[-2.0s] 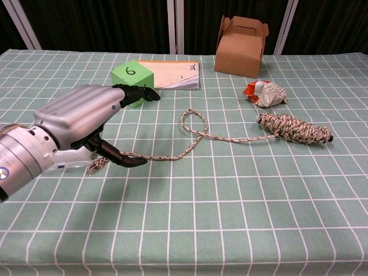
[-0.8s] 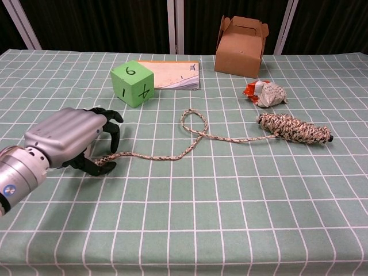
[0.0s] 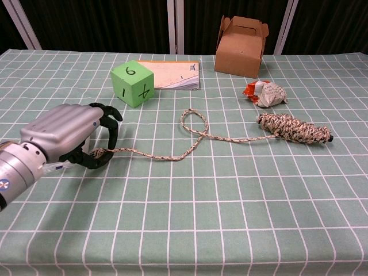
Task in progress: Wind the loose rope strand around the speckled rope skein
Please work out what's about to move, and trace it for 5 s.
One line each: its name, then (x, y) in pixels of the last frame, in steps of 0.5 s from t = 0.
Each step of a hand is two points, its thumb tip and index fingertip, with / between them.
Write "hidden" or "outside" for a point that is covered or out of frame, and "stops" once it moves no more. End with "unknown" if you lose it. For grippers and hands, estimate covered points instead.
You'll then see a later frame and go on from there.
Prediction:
speckled rope skein with loose strand: (276, 131) (276, 129) (276, 129) (276, 129) (276, 129) (276, 130) (275, 130) (277, 114) (281, 60) (263, 31) (225, 35)
left robot hand: (113, 152)/(111, 150) (113, 136)/(110, 132) (111, 136)/(109, 132) (110, 136)/(107, 133) (111, 137)/(109, 134) (112, 137)/(110, 134) (111, 136)/(108, 132) (106, 114)/(104, 111) (93, 64)/(90, 60) outside outside
right robot hand: outside outside (325, 136)/(324, 77) (296, 142)/(297, 102) (296, 139)/(295, 119) (294, 137)/(294, 121) (292, 137)/(293, 122) (292, 123)/(295, 107) (297, 70)/(304, 50) (273, 43)/(281, 22) (232, 46)/(239, 26)

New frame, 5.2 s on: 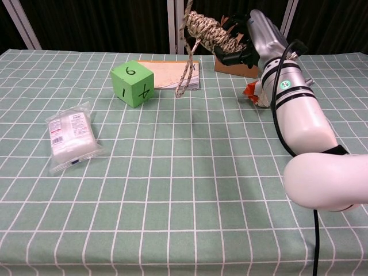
speckled rope skein with loose strand: (209, 36) (182, 68) (176, 72) (201, 51) (250, 24) (300, 11) (333, 4) (338, 4) (315, 5) (278, 6) (225, 11)
right robot hand: (216, 48)/(222, 28) (185, 79)/(186, 59) (179, 86)/(178, 62) (201, 65)/(204, 36) (245, 31)/(253, 7) (294, 8)/(305, 0) (325, 0)/(337, 0) (335, 0)/(347, 0) (318, 0)/(328, 0) (279, 4)/(288, 0) (226, 17)/(235, 2)

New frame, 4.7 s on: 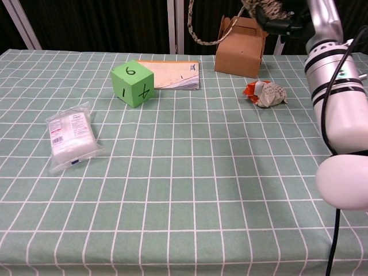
speckled rope skein with loose strand: (257, 7) (198, 14) (162, 17) (173, 15) (239, 6) (299, 2) (321, 3) (298, 4) (266, 3) (234, 2) (197, 3)
right robot hand: (258, 7)/(267, 0) (198, 26)/(208, 4) (166, 35)/(173, 6) (173, 25)/(183, 1) (234, 7)/(246, 0) (284, 1)/(298, 0) (309, 0)/(321, 0) (293, 0)/(304, 0) (260, 0)/(270, 0) (221, 0)/(230, 0) (186, 0)/(196, 0)

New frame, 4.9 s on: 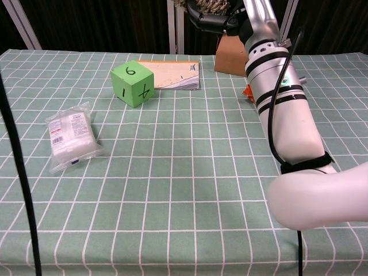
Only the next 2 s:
speckled rope skein with loose strand: (202, 3) (185, 5) (203, 7) (244, 2) hidden
right robot hand: (190, 0)/(200, 0) (174, 2)/(186, 0) (194, 5)/(206, 0) (225, 0)/(239, 0) (244, 0)/(258, 0)

